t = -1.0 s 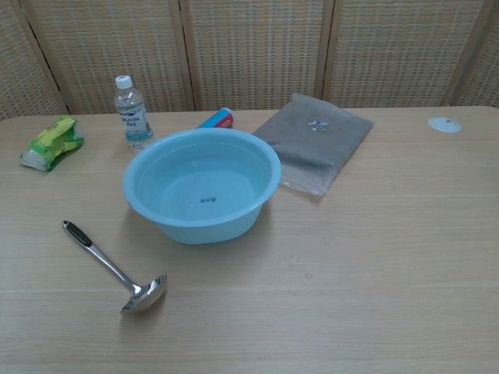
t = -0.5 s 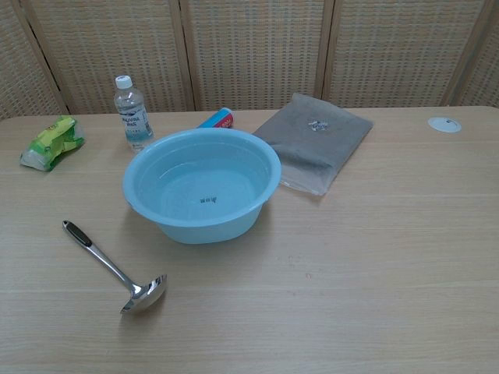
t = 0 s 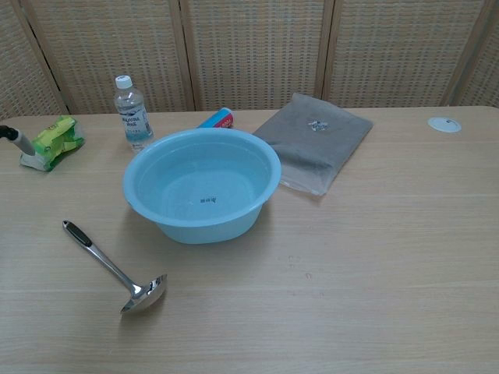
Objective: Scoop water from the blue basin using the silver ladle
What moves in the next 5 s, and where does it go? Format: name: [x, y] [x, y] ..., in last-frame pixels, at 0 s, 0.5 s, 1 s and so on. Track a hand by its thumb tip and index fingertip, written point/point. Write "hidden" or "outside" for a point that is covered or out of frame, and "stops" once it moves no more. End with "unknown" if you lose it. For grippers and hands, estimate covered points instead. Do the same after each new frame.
silver ladle: [120, 273] [120, 273] [120, 273] [120, 273] [120, 275] [119, 280] [119, 266] [137, 232] [164, 172] [181, 163] [182, 170]
five-fingered robot hand: [0, 187]/[34, 154] [35, 237]/[64, 211] [60, 234]/[81, 221] [72, 243]/[90, 234] [77, 246]/[92, 239] [82, 247]/[93, 240] [70, 222]/[80, 213] [80, 194]/[90, 185] [107, 141]/[116, 133] [132, 127]/[139, 121] [141, 130]/[148, 125]

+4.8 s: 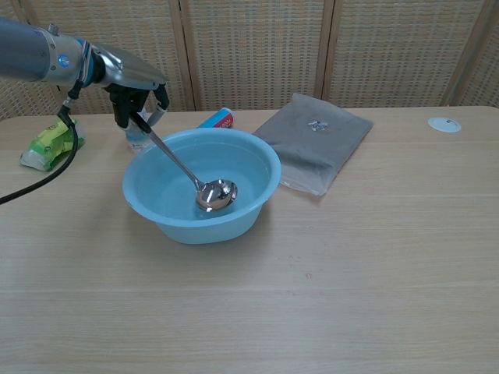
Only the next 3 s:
silver ladle: [185, 169] [179, 171] [178, 176] [178, 174] [191, 161] [185, 142] [168, 118]
five-fingered robot hand: [140, 129]/[148, 125] [141, 131]/[149, 125] [144, 140]/[153, 134] [138, 141]/[146, 135] [143, 127]/[151, 121] [132, 108]/[140, 102] [111, 79]/[121, 74]

